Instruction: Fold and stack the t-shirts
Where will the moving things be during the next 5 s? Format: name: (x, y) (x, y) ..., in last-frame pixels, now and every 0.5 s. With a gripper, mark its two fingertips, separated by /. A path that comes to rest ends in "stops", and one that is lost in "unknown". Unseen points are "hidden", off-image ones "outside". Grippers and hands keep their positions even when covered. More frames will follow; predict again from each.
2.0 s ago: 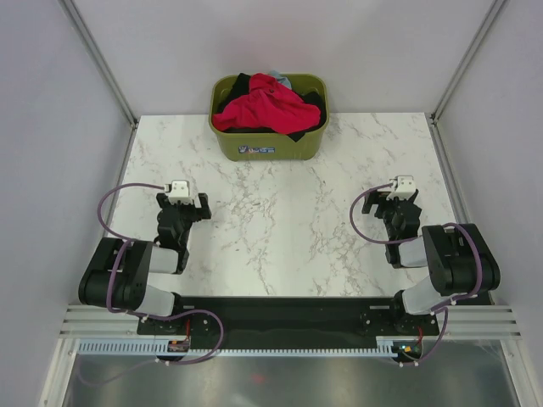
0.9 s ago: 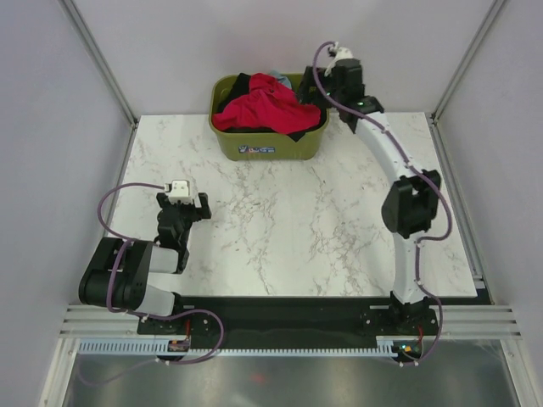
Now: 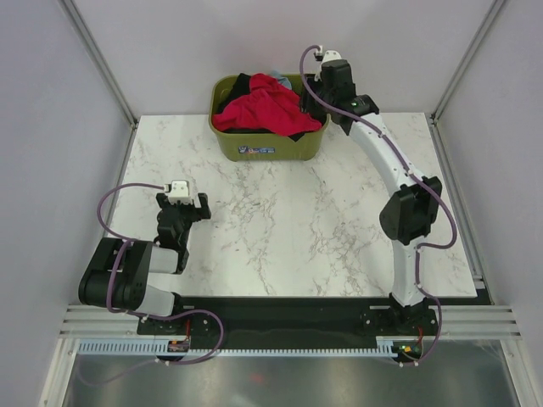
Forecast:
red t-shirt: (266, 109) (266, 109) (266, 109) (305, 130) (386, 178) (391, 229) (394, 251) stops
olive green bin of clothes: (269, 117) (269, 117) (269, 117) (269, 117) (269, 117) (271, 122) (230, 148) (188, 168) (154, 156) (143, 152) (145, 146)
robot's left gripper: (178, 194)/(205, 194) (170, 192)/(197, 189) (179, 178)/(202, 169) (186, 177)/(208, 167) (195, 125)/(217, 115) (216, 126)/(218, 125) (192, 156)/(194, 155) (151, 220)/(158, 208) (165, 212)/(172, 201) (169, 219)/(175, 209) (152, 224)/(161, 210)
robot's right gripper: (299, 104)/(310, 104) (297, 89)/(325, 88) (294, 123)/(309, 122) (307, 100)/(307, 100) (398, 123)/(427, 118) (335, 196)/(361, 200) (323, 195)/(348, 200) (255, 199)/(276, 202) (183, 172)/(198, 175) (246, 150)/(265, 155) (279, 198)/(302, 197)

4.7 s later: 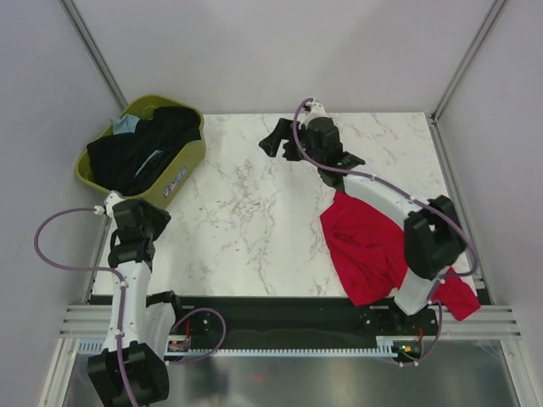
red t-shirt: (394, 251) (394, 251) (394, 251) (394, 251) (394, 251) (394, 251) (365, 233) (314, 203) (270, 179) (310, 207) (309, 204)
olive green bin of clothes: (143, 152) (146, 142) (148, 133) stops
robot's left gripper: (156, 225)/(165, 212) (154, 206)/(163, 194) (210, 151)/(221, 143) (224, 116)/(239, 110) (234, 137)/(249, 131) (240, 219)/(254, 216) (234, 240)/(248, 238) (234, 238)/(247, 236) (229, 238)/(241, 236) (238, 220)/(256, 217) (262, 195)/(275, 194)
robot's right gripper: (261, 145)/(283, 147) (290, 211)/(313, 210) (299, 210)/(324, 208) (314, 212)/(340, 209) (338, 205)/(366, 208) (328, 186)/(350, 188) (335, 190)/(335, 190) (272, 133)/(272, 133) (352, 196)/(352, 196) (365, 222)/(365, 222) (358, 176)/(358, 176)

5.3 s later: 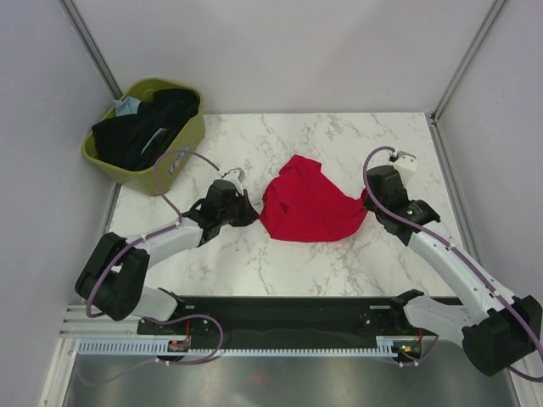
red t-shirt: (311, 204) (287, 166) (343, 167) (341, 198) (339, 214) (339, 215) (338, 215) (328, 217) (316, 219) (306, 216) (306, 204)
robot's left gripper: (258, 215)/(258, 215) (246, 198)/(247, 198) (229, 197)/(239, 197) (262, 200)/(275, 200) (292, 199)/(301, 199) (303, 204)/(310, 204) (304, 191)/(304, 191) (222, 141)/(222, 141) (123, 144)/(123, 144) (213, 87)/(229, 87) (220, 143)/(245, 142)
robot's right gripper: (372, 196)/(372, 196) (299, 53)/(299, 53) (389, 147)/(389, 147) (369, 224)/(369, 224) (366, 223)/(366, 223) (366, 224)/(366, 224) (372, 213)/(372, 213) (427, 160)/(427, 160) (535, 165)/(535, 165) (409, 114)/(438, 127) (396, 148)/(424, 161)

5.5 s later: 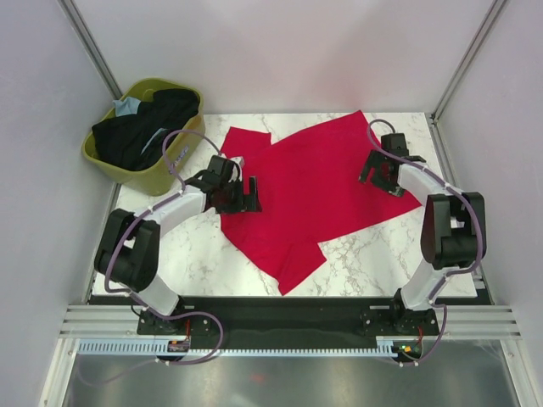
red t-shirt: (307, 192) (306, 192) (295, 190) stops
robot's left gripper: (237, 211)/(261, 209) (238, 197)/(260, 193) (231, 167)/(253, 162) (222, 163)/(248, 160) (225, 262)/(250, 261) (244, 273)/(264, 272) (259, 272)/(259, 272) (243, 261)/(243, 261) (240, 261)/(240, 261) (239, 261)/(239, 261) (236, 252)/(236, 252)
robot's right gripper: (364, 183)/(388, 193) (360, 192)/(382, 203) (339, 208)/(360, 219) (340, 206)/(365, 214) (346, 213)/(373, 220) (351, 212)/(378, 220) (372, 214)/(397, 230) (391, 233)/(404, 252) (394, 233)/(397, 237) (394, 237)/(394, 237) (399, 231)/(399, 231)

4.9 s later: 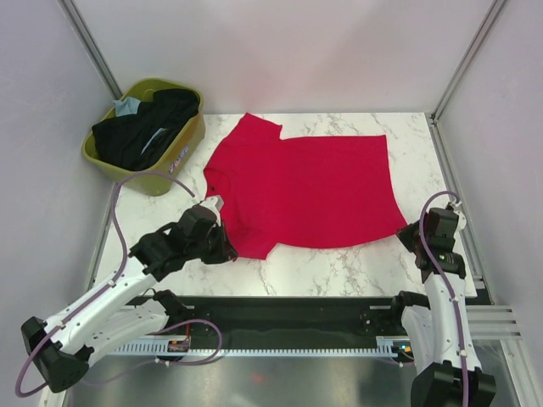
red t-shirt: (299, 190) (298, 186) (297, 180) (297, 178) (297, 178) (297, 178) (297, 178) (297, 178) (301, 182) (305, 202) (305, 205)
robot's left gripper: (236, 253)/(236, 253) (240, 221)/(240, 221) (236, 180)/(236, 180) (234, 174)/(234, 174) (222, 163)/(236, 162) (203, 188)/(227, 183) (205, 229)/(226, 218) (212, 212)/(217, 208) (209, 202)/(209, 202) (208, 242)/(221, 232) (212, 224)/(225, 215)
robot's right gripper: (398, 230)/(398, 230) (402, 219)/(402, 219) (402, 207)/(402, 207) (394, 192)/(394, 192) (385, 186)/(390, 191) (391, 171)/(410, 188) (387, 205)/(401, 219) (391, 205)/(392, 206) (405, 211)/(405, 211) (404, 224)/(420, 246) (389, 190)/(410, 208)

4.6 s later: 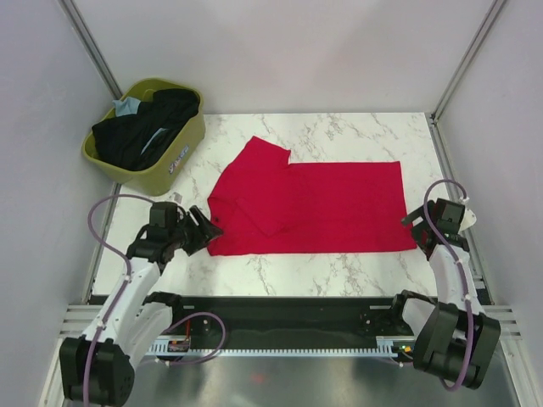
robot's left gripper: (208, 241)/(221, 231) (215, 216)/(229, 208) (245, 124)/(259, 120) (245, 139)/(257, 133) (261, 140)/(264, 138) (264, 141)/(264, 141) (262, 136)/(262, 136) (261, 135)/(261, 135) (259, 149)/(264, 146) (250, 124)/(261, 121) (253, 138)/(264, 134)
robot's right gripper: (405, 223)/(423, 245) (386, 180)/(408, 196) (374, 192)/(397, 205) (368, 200)/(391, 211) (367, 203)/(390, 214) (366, 208)/(389, 219) (366, 206)/(388, 217) (368, 179)/(390, 191) (388, 164)/(405, 176) (393, 157)/(407, 166) (395, 160)/(402, 164)

